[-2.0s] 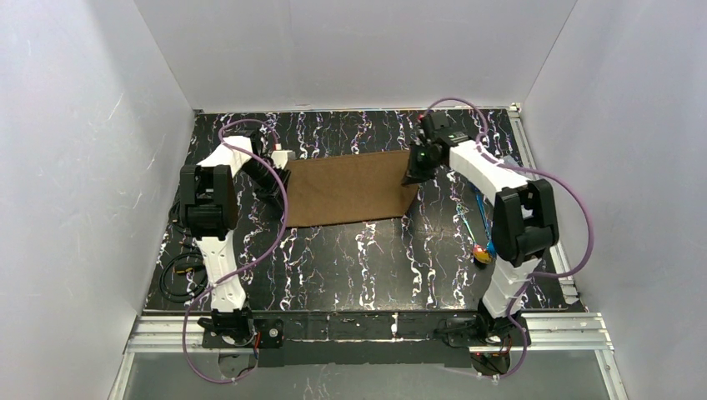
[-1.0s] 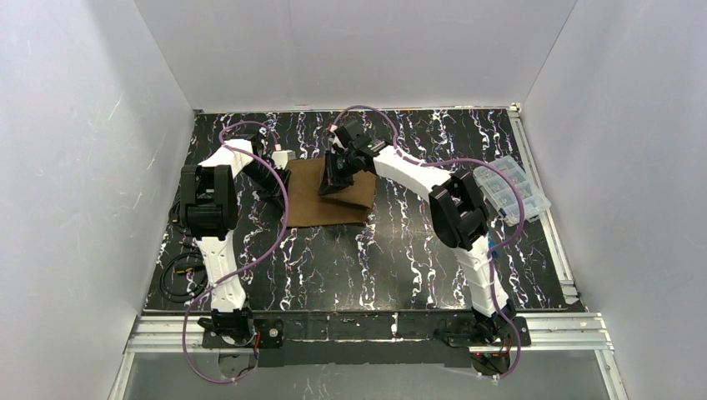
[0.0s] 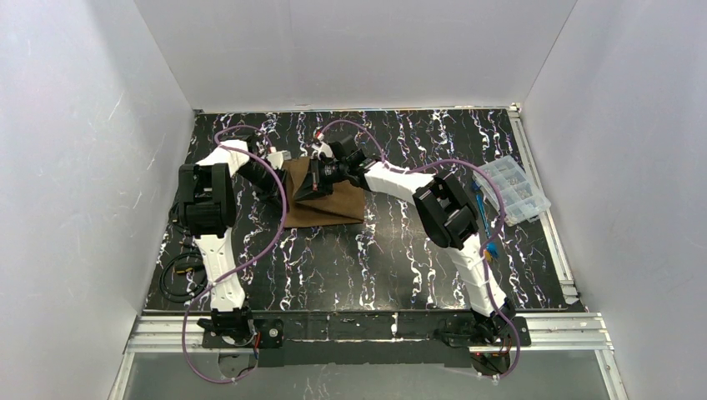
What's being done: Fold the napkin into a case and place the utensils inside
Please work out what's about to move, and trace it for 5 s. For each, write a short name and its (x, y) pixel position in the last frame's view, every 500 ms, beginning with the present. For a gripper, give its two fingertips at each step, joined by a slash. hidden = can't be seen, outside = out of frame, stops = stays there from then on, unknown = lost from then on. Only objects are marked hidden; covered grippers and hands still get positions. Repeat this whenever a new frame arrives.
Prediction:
left gripper: (283, 198)/(279, 200) (281, 199)/(277, 201) (280, 199)/(276, 201) (279, 199)/(276, 201) (268, 195)/(261, 196) (315, 212)/(308, 215) (301, 221)/(296, 222) stops
right gripper: (294, 199)/(297, 201) (295, 210)/(298, 212) (292, 218)/(297, 219) (293, 218)/(299, 222) (300, 190)/(306, 194) (342, 202)/(346, 204) (343, 207)/(347, 209) (341, 164)/(344, 167) (343, 162)/(347, 165) (346, 160)/(349, 163) (349, 161)/(352, 164)

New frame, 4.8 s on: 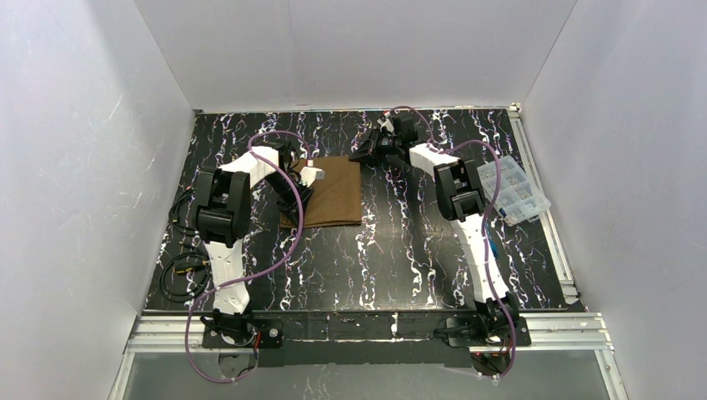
brown cloth napkin: (323, 192) (323, 192) (323, 193) (324, 194) (324, 199) (325, 202) (325, 202) (325, 202) (325, 203) (337, 213) (337, 213)
left gripper: (300, 220)/(295, 221) (300, 220)/(295, 221) (300, 220)/(295, 221) (300, 220)/(295, 221) (300, 226)/(295, 227) (303, 216)/(297, 216) (295, 213)/(289, 214) (290, 221)/(284, 223) (289, 225)/(284, 228) (290, 223)/(285, 226) (305, 193)/(299, 194)
right gripper: (348, 158)/(351, 161) (349, 174)/(353, 177) (351, 194)/(355, 197) (354, 212)/(358, 214) (360, 232)/(365, 234) (358, 221)/(365, 224) (360, 221)/(370, 229) (359, 229)/(369, 237) (356, 234)/(363, 238) (369, 250)/(374, 254) (365, 239)/(374, 242)

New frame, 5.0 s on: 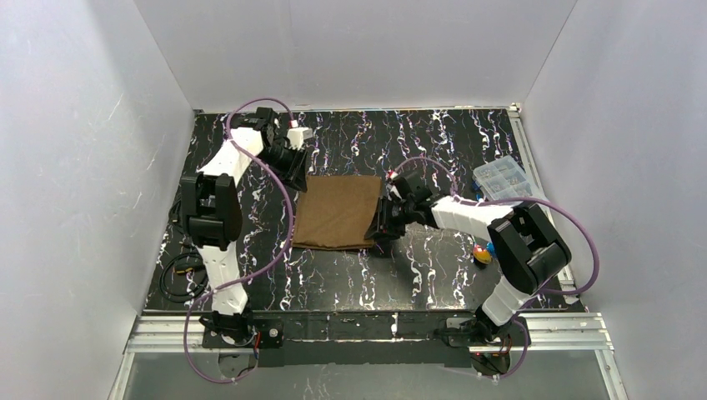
left gripper: (306, 190)/(300, 191) (311, 190)/(305, 192) (312, 187)/(306, 188) (315, 185)/(309, 186) (319, 184)/(315, 185) (324, 183)/(320, 184) (344, 206)/(341, 206) (351, 218)/(348, 219) (355, 226)/(351, 227) (357, 232)/(353, 234) (350, 234)/(345, 234)
right gripper: (365, 238)/(373, 241) (368, 251)/(376, 255) (364, 223)/(377, 227) (361, 211)/(376, 215) (358, 212)/(373, 216) (355, 212)/(370, 217) (365, 205)/(379, 214) (367, 207)/(380, 221) (376, 209)/(388, 222) (378, 194)/(391, 204) (376, 186)/(385, 192)

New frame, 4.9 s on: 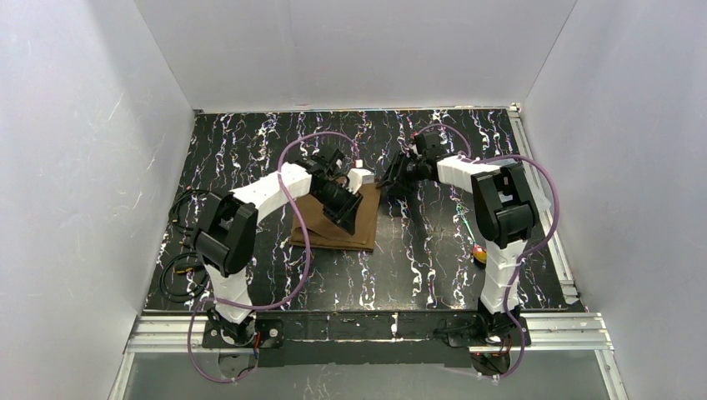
left gripper: (355, 233)/(350, 233) (312, 238)/(306, 239) (305, 244)/(300, 244) (303, 240)/(298, 240) (303, 235)/(297, 235) (303, 231)/(298, 231) (303, 231)/(298, 231) (301, 236)/(297, 236) stops
right gripper: (376, 186)/(386, 192) (379, 185)/(384, 187) (374, 181)/(380, 183) (374, 190)/(385, 195) (365, 223)/(377, 235) (363, 228)/(374, 237) (361, 230)/(372, 236) (361, 232)/(371, 238) (361, 235)/(369, 240) (362, 237)/(367, 240) (369, 238)/(373, 241)

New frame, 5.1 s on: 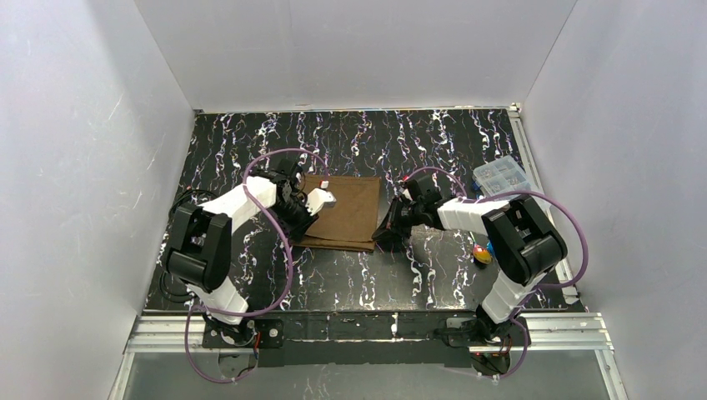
left gripper: (299, 241)/(295, 241) (298, 245)/(294, 245) (307, 236)/(303, 237) (307, 240)/(301, 240) (305, 246)/(299, 245) (308, 235)/(294, 233) (319, 229)/(312, 228) (314, 237)/(308, 237) (311, 243)/(305, 244) stops
right gripper: (371, 238)/(376, 241) (372, 238)/(377, 241) (372, 238)/(377, 241) (372, 238)/(378, 240) (369, 222)/(379, 227) (359, 202)/(363, 204) (359, 206)/(364, 208) (360, 208)/(364, 210) (361, 209)/(365, 211) (360, 200)/(364, 202) (361, 194)/(366, 196)

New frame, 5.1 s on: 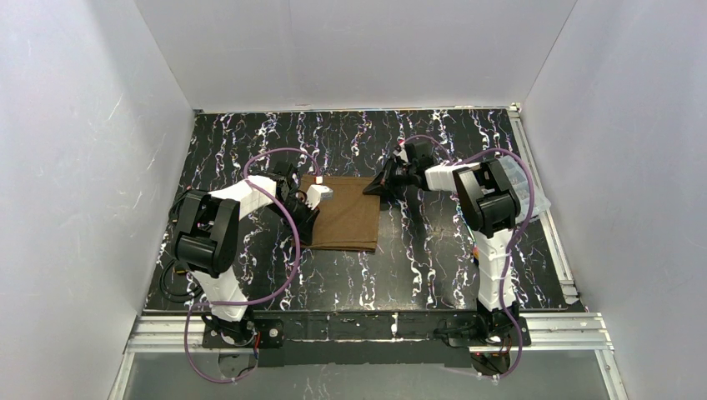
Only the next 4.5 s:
left gripper: (312, 244)/(306, 244) (312, 243)/(306, 243) (308, 232)/(303, 233) (287, 201)/(281, 200) (275, 199)/(269, 199) (274, 198)/(267, 198) (276, 200)/(270, 200) (285, 211)/(279, 210) (304, 232)/(298, 232) (304, 239)/(299, 239)
right gripper: (362, 192)/(367, 194) (363, 189)/(368, 192) (336, 193)/(342, 195) (305, 224)/(311, 227) (293, 237)/(299, 239) (297, 243)/(302, 245) (297, 225)/(303, 228) (313, 199)/(319, 204) (333, 204)/(338, 209) (341, 197)/(349, 202)

